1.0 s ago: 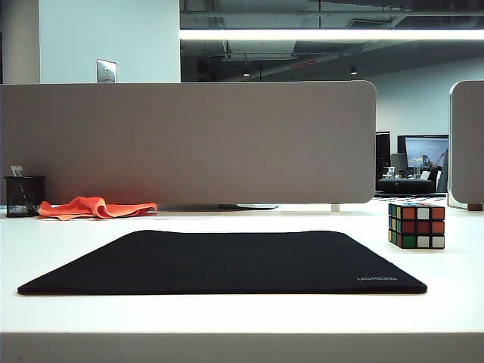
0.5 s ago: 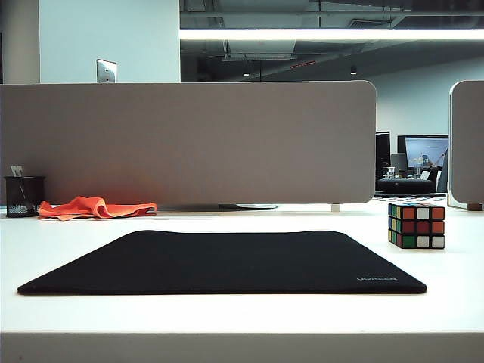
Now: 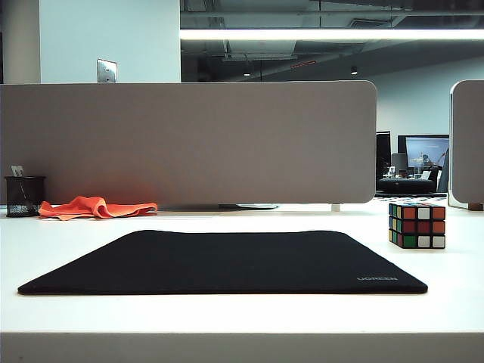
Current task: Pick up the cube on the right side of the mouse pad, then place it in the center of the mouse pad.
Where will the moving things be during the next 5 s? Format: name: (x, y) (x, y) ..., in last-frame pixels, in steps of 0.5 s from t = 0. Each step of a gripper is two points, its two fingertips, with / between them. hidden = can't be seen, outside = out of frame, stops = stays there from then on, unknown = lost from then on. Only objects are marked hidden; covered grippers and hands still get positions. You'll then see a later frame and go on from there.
Rubik's cube: (417, 225) (417, 225) (417, 225) (417, 225) (417, 225) (417, 225) (417, 225) (417, 222) (418, 212) (352, 92) (289, 90)
robot's left gripper: outside outside outside (0, 83)/(39, 68) (49, 73)/(95, 49) (78, 100)/(121, 74) (85, 97)/(128, 69) (89, 95)/(131, 66) stops
robot's right gripper: outside outside outside (426, 41)/outside (396, 132)/(452, 134) (393, 177)/(448, 174) (391, 211)/(446, 208) (393, 226)/(448, 222) (399, 213)/(439, 211) (358, 74)/(395, 80) (269, 77)/(305, 83)

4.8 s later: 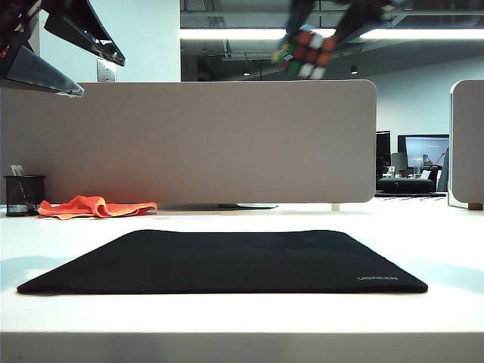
Rubik's cube: (305, 53) (264, 152) (240, 208) (232, 226) stops
robot's left gripper: (89, 95)/(131, 67) (89, 95)/(131, 67) (89, 95)/(131, 67) (88, 97)/(131, 68) (76, 62)/(77, 61) (31, 33)/(31, 33) (0, 66)/(0, 66) outside outside outside outside
robot's right gripper: (289, 44)/(324, 52) (240, 162)/(277, 163) (215, 211)/(260, 210) (218, 181)/(264, 183) (336, 77)/(336, 77) (420, 6)/(420, 6) (467, 1)/(467, 1) outside outside outside outside

